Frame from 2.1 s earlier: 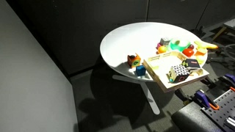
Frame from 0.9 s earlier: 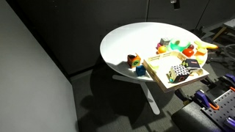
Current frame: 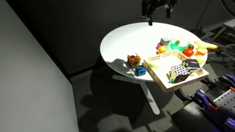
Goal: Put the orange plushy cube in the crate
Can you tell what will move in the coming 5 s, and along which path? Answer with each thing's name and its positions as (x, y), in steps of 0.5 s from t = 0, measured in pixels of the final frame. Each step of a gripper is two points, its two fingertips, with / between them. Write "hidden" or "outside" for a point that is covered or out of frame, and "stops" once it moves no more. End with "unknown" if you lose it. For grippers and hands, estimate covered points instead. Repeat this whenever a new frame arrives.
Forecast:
gripper: (169, 18)/(152, 25) (155, 25)/(141, 30) (145, 30)/(133, 34) (140, 35)/(128, 39) (140, 40)/(129, 45) (141, 42)/(131, 47) (141, 42)/(131, 47) (140, 48)/(130, 53) (138, 52)/(128, 58) (139, 53)/(129, 58) (140, 56)/(131, 62)

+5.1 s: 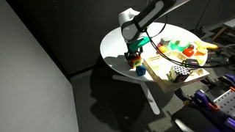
orange plush cube: (135, 61) (135, 60) (138, 57) (145, 54) (155, 55) (163, 57) (167, 61) (170, 64) stops
gripper: (140, 58)/(132, 62) (139, 57)/(133, 61) (141, 53)/(137, 56) (149, 50)/(144, 53) (160, 51)/(154, 55) (168, 54)/(163, 57) (179, 55)/(171, 59) (186, 49)/(174, 55) (192, 46)/(179, 52) (198, 43)/(185, 50) (201, 39)/(187, 46)

